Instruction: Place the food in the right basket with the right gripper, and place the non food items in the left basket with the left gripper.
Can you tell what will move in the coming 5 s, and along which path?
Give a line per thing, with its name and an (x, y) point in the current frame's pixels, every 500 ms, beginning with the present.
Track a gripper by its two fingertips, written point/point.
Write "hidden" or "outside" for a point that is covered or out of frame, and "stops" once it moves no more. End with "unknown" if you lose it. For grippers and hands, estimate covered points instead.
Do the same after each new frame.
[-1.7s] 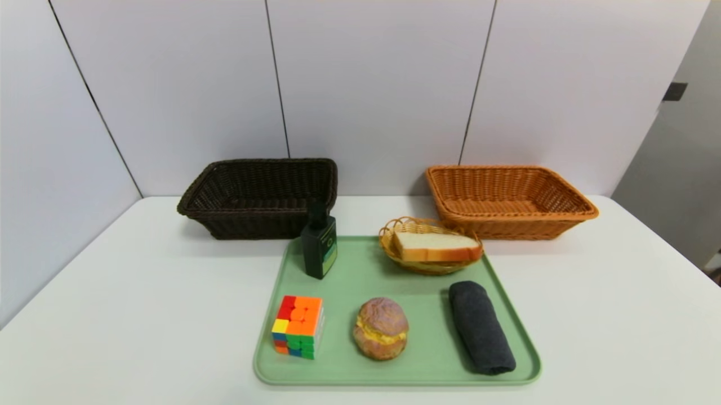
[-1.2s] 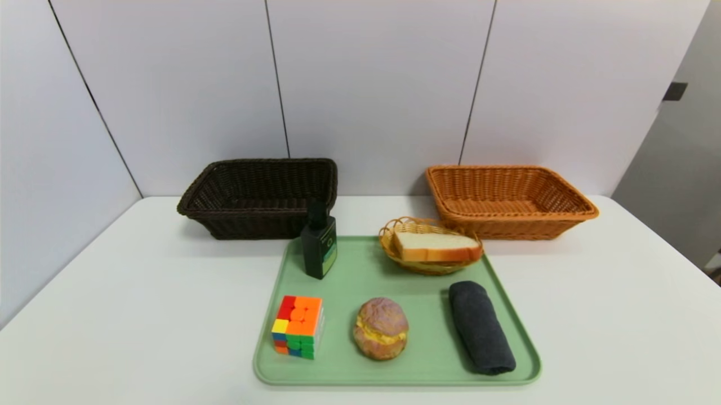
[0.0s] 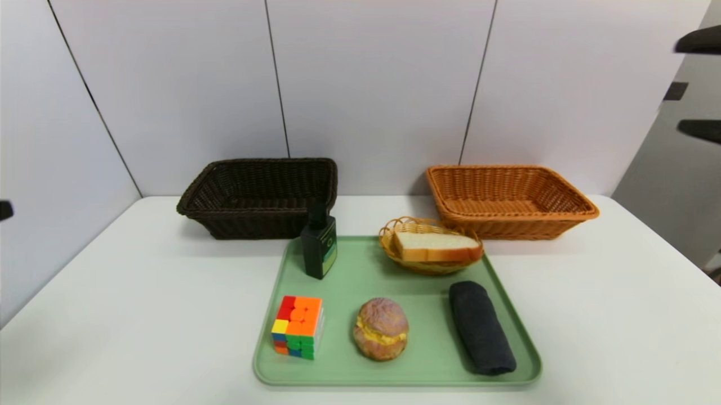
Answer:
robot's left gripper: outside (61, 155)/(123, 138) (118, 203)/(183, 189) (130, 222)/(194, 210) (125, 230)/(190, 218) (121, 235)/(185, 224) (117, 236)/(182, 225) (115, 237)/(180, 226) (111, 236)/(176, 224) stops
robot's right gripper: (694, 49)/(695, 122) (510, 136)/(537, 214) (471, 197)/(502, 269) (465, 204)/(482, 273) (463, 220)/(478, 286) (466, 209)/(476, 273) (464, 208)/(471, 270) (463, 205)/(468, 266) (460, 207)/(465, 265) (460, 200)/(463, 258) (457, 201)/(460, 258)

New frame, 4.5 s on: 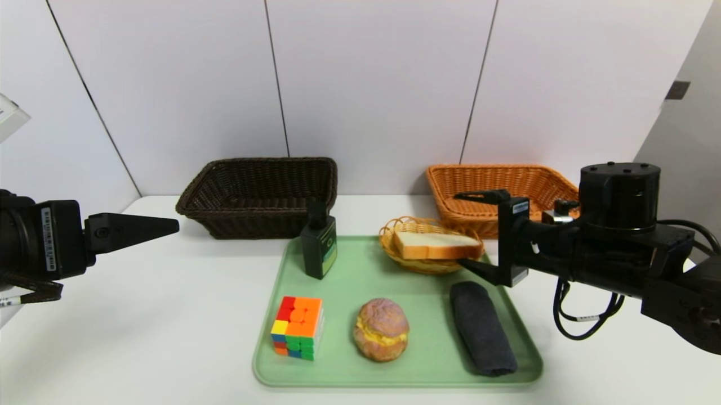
slice of white bread: (437, 245) (437, 247) (437, 249) (434, 241) (432, 236) (434, 229) (442, 196) (477, 122) (521, 119) (515, 158) (504, 179)
robot's left gripper: (108, 235)/(173, 223) (108, 234)/(172, 223) (107, 234)/(172, 222) (110, 233)/(174, 222) (109, 232)/(173, 220) (111, 232)/(174, 220) (117, 234)/(180, 223) (121, 233)/(185, 222) stops
robot's right gripper: (460, 200)/(462, 258) (457, 201)/(459, 258) (454, 203)/(457, 259) (453, 214)/(455, 247) (452, 231)/(453, 232) (453, 227)/(453, 228) (465, 197)/(465, 199) (514, 96)/(513, 98) (553, 110)/(553, 112) (537, 151)/(537, 153) (524, 171)/(524, 173)

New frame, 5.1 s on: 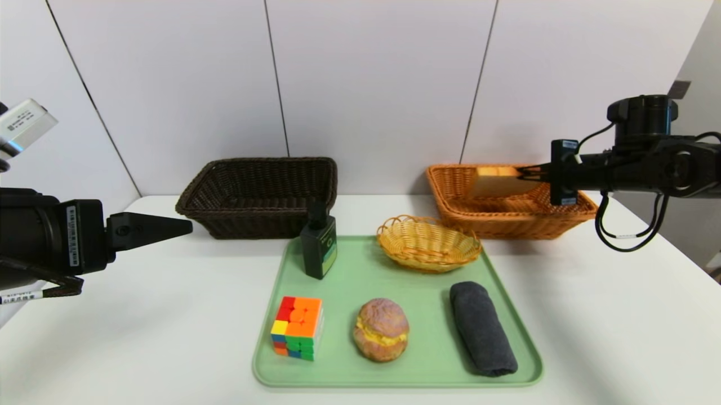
slice of white bread: (502, 181) (496, 190) (494, 198) (493, 206) (492, 208) hidden hidden hidden hidden hidden hidden
robot's left gripper: (124, 236)/(187, 225) (124, 236)/(187, 225) (125, 236)/(189, 226) (126, 241)/(189, 230) (119, 251)/(182, 241) (98, 262)/(163, 253) (82, 271)/(148, 263) (80, 271)/(146, 263) (80, 272)/(146, 264) (78, 271)/(144, 264) (72, 272)/(137, 264)
robot's right gripper: (522, 172)/(522, 174) (515, 167)/(516, 185) (517, 153)/(519, 190) (537, 107)/(542, 171) (481, 206)/(535, 273) (415, 274)/(485, 296) (374, 303)/(442, 316) (359, 315)/(424, 322) (359, 322)/(424, 324) (353, 332)/(417, 329) (367, 333)/(401, 331)

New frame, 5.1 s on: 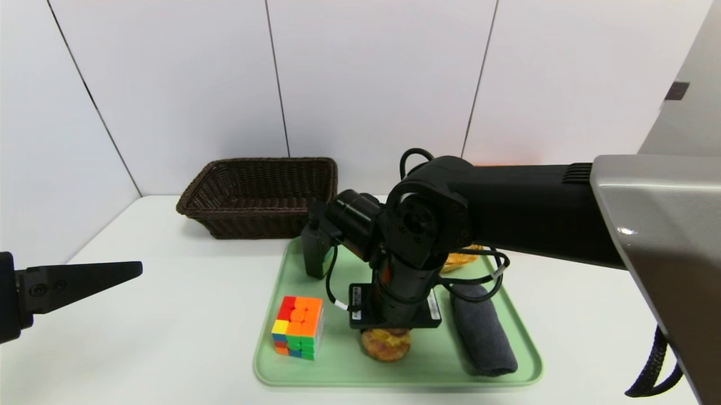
cream puff: (385, 331) (408, 254) (488, 159) (501, 166) (494, 182) (492, 186) (490, 188) (485, 189) stops
robot's left gripper: (71, 271)/(136, 263) (71, 272)/(133, 266) (70, 284)/(125, 282) (69, 280)/(124, 277) (66, 265)/(119, 266) (68, 263)/(122, 262) (69, 263)/(123, 263) (72, 267)/(126, 267) (71, 261)/(124, 260) (83, 206)/(140, 185) (180, 187)/(252, 178)
robot's right gripper: (368, 331)/(400, 329) (394, 231)/(422, 236) (476, 149)/(499, 159) (491, 159)/(513, 166) (486, 176)/(507, 182) (482, 179)/(503, 185) (480, 180)/(505, 187) (474, 178)/(510, 189) (476, 169)/(517, 181) (503, 143)/(554, 160) (591, 149)/(663, 171)

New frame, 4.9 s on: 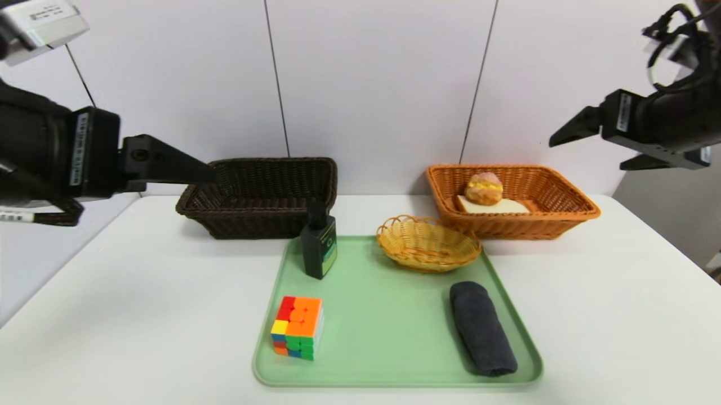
robot's left gripper: (148, 185)/(218, 175) (260, 200)/(337, 195) (346, 237)/(432, 251) (412, 273)/(499, 285) (420, 286)/(496, 296) (443, 297)/(519, 307) (444, 313)/(517, 325) (445, 318)/(515, 331) (452, 321)/(500, 330) (475, 320)/(484, 321) (476, 301)/(487, 303)
robot's right gripper: (559, 146)/(625, 166) (705, 170)/outside outside (706, 173)/outside (688, 197)/outside (695, 220)/outside (700, 225)/outside (700, 226)/outside (704, 233)/outside (707, 236)/outside (705, 240)/outside

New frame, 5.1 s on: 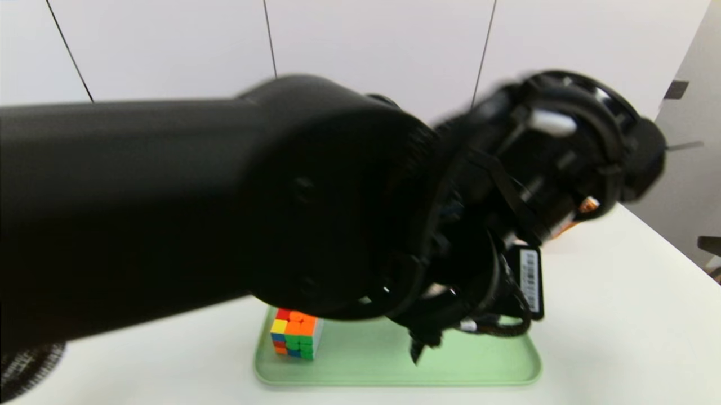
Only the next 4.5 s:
rolled dark gray towel: hidden hidden (247, 120) (231, 136) (228, 155) (230, 175) (236, 185) (241, 190) (257, 200) (254, 200)
robot's left gripper: (460, 269)/(472, 270) (331, 137)/(340, 135) (250, 122)/(257, 120) (230, 139)/(237, 138) (227, 157)/(234, 157) (231, 177)/(236, 176) (235, 189)/(241, 188) (230, 190)/(248, 188) (217, 185)/(252, 181) (202, 164)/(258, 160)
robot's right gripper: (702, 245)/outside (688, 251)/outside (650, 217)/outside (594, 223)/(651, 212) (588, 229)/(644, 221) (591, 232)/(648, 226) (596, 232)/(654, 227) (600, 231)/(658, 226) (603, 233)/(662, 228) (611, 238)/(672, 234)

